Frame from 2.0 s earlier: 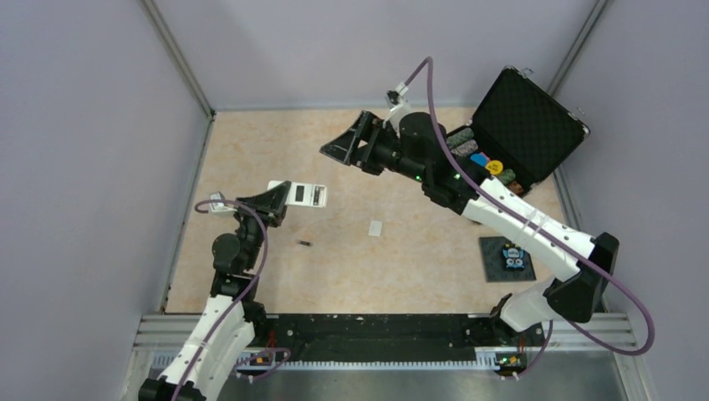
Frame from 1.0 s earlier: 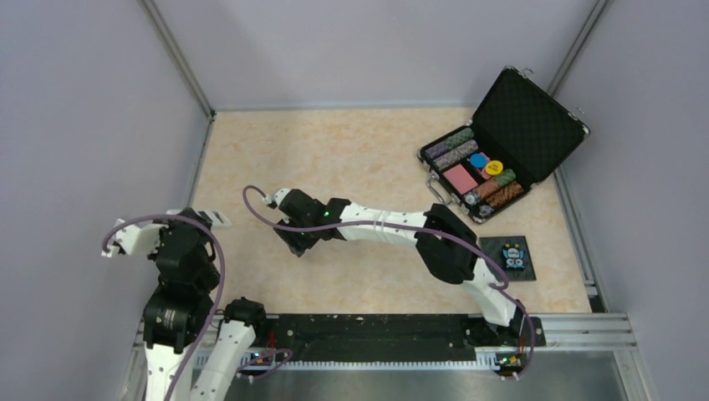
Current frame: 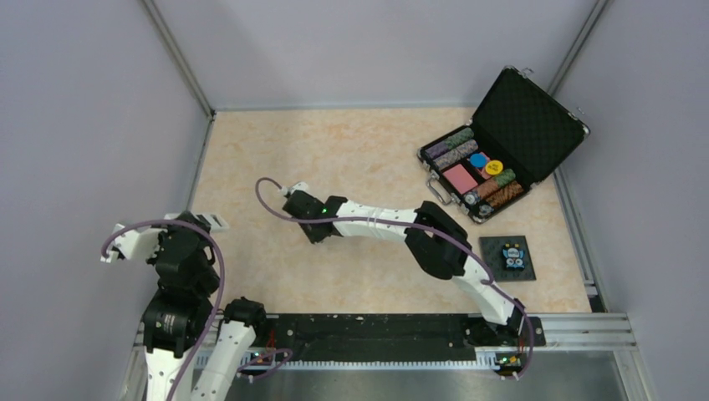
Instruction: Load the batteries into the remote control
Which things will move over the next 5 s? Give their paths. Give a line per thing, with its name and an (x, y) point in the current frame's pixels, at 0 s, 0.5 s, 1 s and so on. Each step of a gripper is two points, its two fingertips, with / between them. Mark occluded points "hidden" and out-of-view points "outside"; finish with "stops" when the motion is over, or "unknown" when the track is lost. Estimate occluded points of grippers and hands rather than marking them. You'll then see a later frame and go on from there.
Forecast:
white remote control: (197, 223) (235, 212) (257, 213) (264, 213) (263, 212) (258, 210) (255, 208) (255, 206) (257, 206) (285, 204) (306, 204)
small dark battery: hidden hidden (417, 244) (417, 244) (417, 244) (417, 244) (417, 244) hidden hidden (376, 222) (362, 217)
robot's left gripper: (182, 219)/(185, 213) (223, 205)/(228, 200) (250, 204)/(254, 200) (262, 202)/(266, 199) (252, 202)/(257, 198) (247, 201)/(251, 197) (246, 200)/(250, 196) (246, 197)/(250, 193) (246, 197)/(251, 193) (277, 193)/(281, 191) (313, 193)/(315, 190)
robot's right gripper: (317, 233)/(318, 233) (395, 219)/(396, 219) (417, 239)/(420, 242) (406, 217)/(421, 220) (409, 233)/(421, 218) (418, 245)/(422, 227) (418, 246)/(420, 230) (416, 242)/(416, 238) (411, 242)/(411, 241) (381, 227)/(381, 226) (363, 210)/(364, 211)

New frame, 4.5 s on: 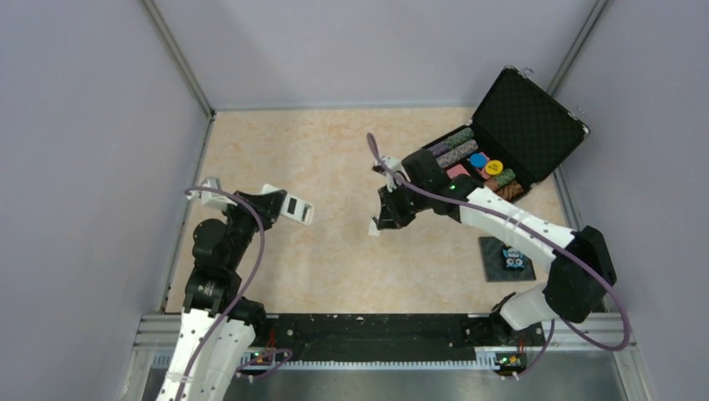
white remote control: (288, 204) (307, 204) (320, 204) (320, 205) (320, 207) (320, 209) (319, 212) (320, 215) (317, 206) (320, 208) (324, 213)
small dark battery: (376, 222) (361, 217) (347, 216) (338, 221) (336, 223) (335, 226) (334, 227) (334, 229) (333, 219) (334, 223) (336, 228)
robot's left gripper: (280, 193)/(283, 190) (314, 193)/(315, 190) (316, 192)/(318, 189) (317, 194)/(319, 191) (318, 194)/(320, 192) (318, 197)/(320, 194) (317, 201)/(319, 198) (317, 206)/(319, 202) (313, 195)/(315, 192) (316, 196)/(319, 192) (325, 202)/(327, 198)
robot's right gripper: (379, 226)/(380, 225) (362, 211)/(363, 211) (345, 219)/(346, 220) (336, 222)/(337, 223) (336, 227)/(337, 228) (336, 227)/(337, 228) (336, 228)/(337, 229) (332, 221)/(337, 231) (339, 220)/(346, 232) (346, 201)/(364, 212) (336, 225)/(357, 222)

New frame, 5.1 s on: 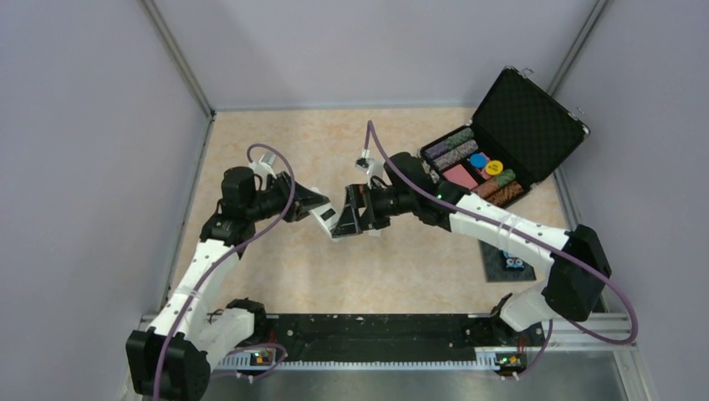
white remote control: (325, 214) (326, 214) (325, 212) (325, 206) (327, 195) stops
small dark battery: (337, 229) (337, 229) (337, 228) (337, 222) (338, 211) stops
robot's left gripper: (326, 202)/(328, 199) (327, 203)/(329, 199) (327, 202)/(330, 199) (328, 193)/(330, 189) (330, 182)/(330, 177) stops
robot's right gripper: (333, 233)/(353, 228) (332, 232)/(345, 228) (333, 231)/(342, 229) (333, 222)/(341, 219) (328, 210)/(336, 204) (330, 209)/(338, 202) (333, 210)/(339, 205) (333, 210)/(343, 206) (334, 204)/(339, 207) (337, 212)/(339, 213) (338, 214)/(340, 215)

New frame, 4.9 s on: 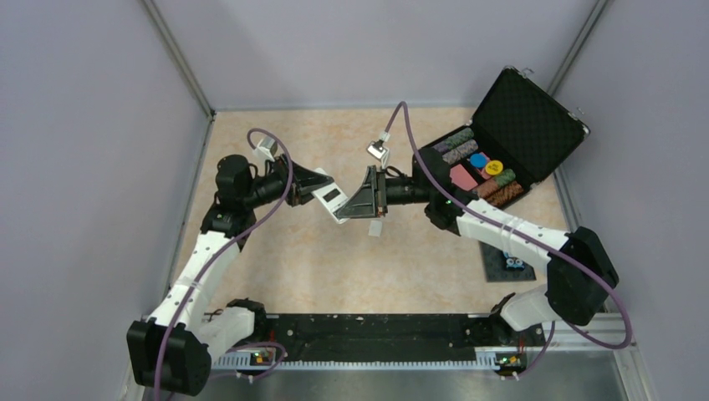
white remote control: (330, 196) (329, 194) (329, 194) (329, 194) (323, 196) (304, 207) (292, 215) (286, 208) stops
small dark battery: (341, 213) (341, 211) (340, 210) (340, 210) (336, 211) (320, 220) (309, 227) (303, 220) stops
robot's left gripper: (331, 182)/(332, 178) (331, 181)/(331, 177) (330, 180)/(330, 176) (330, 180)/(330, 176) (324, 179)/(325, 177) (300, 196)/(303, 193) (284, 208)/(287, 204) (278, 201)/(282, 196) (275, 200)/(278, 195) stops
robot's right gripper: (338, 214)/(340, 215) (337, 209)/(342, 212) (342, 205)/(346, 206) (343, 204)/(345, 205) (347, 194)/(357, 199) (367, 224)/(387, 219) (375, 233)/(388, 213) (374, 238)/(381, 216) (375, 235)/(381, 217) (376, 236)/(381, 218) (379, 237)/(382, 225)

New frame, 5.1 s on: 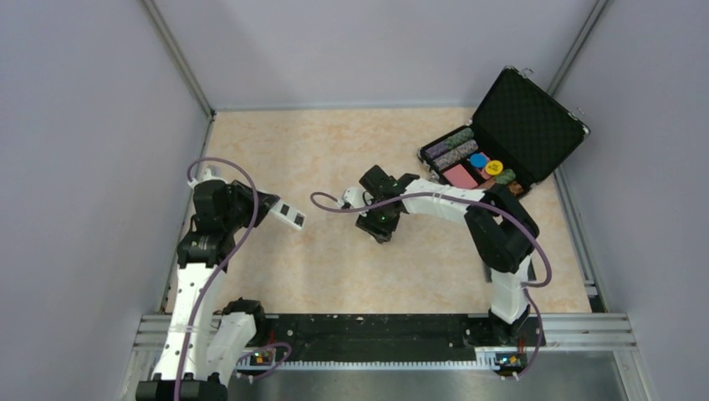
white remote control: (281, 208) (291, 210) (301, 212) stops
small dark battery: (299, 220) (306, 223) (314, 226) hidden hidden hidden hidden hidden hidden hidden hidden
robot's left gripper: (274, 201)/(277, 197) (291, 198)/(293, 195) (296, 194)/(299, 194) (296, 197)/(299, 197) stops
robot's right gripper: (379, 240)/(384, 228) (361, 219)/(368, 206) (327, 243)/(336, 229) (312, 235)/(323, 222) stops

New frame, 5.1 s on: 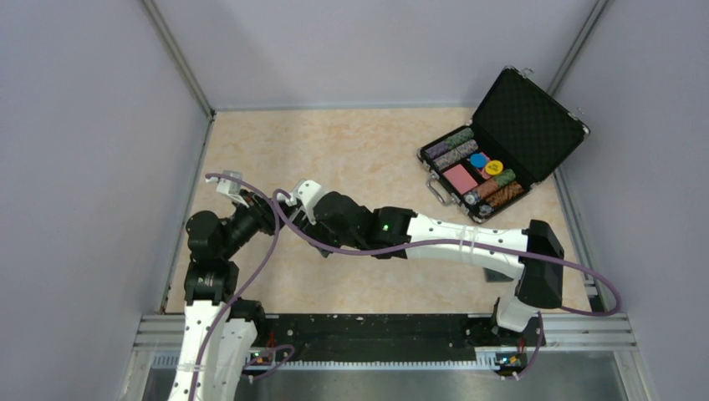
white remote control: (305, 216) (305, 215) (304, 211) (304, 207) (305, 205) (306, 203) (306, 191) (300, 186) (297, 183) stops
white battery cover: hidden hidden hidden hidden hidden (320, 219) (321, 205) (317, 197) (314, 193) stops
robot's left gripper: (294, 200)/(298, 201) (296, 201)/(300, 201) (296, 197)/(300, 197) (298, 190)/(301, 190) (305, 193)/(306, 191) (304, 190)/(305, 187) (300, 179)/(300, 175) (295, 173)/(294, 169) (294, 172)/(292, 168) (289, 166)/(287, 162) (294, 168)/(293, 164)
robot's right gripper: (311, 239)/(322, 226) (311, 239)/(321, 226) (311, 235)/(321, 222) (313, 230)/(325, 215) (303, 228)/(320, 209) (310, 211)/(336, 195) (326, 187)/(348, 188) (316, 188)/(327, 193) (316, 193)/(319, 195) (309, 187)/(312, 189) (301, 190)/(305, 193)

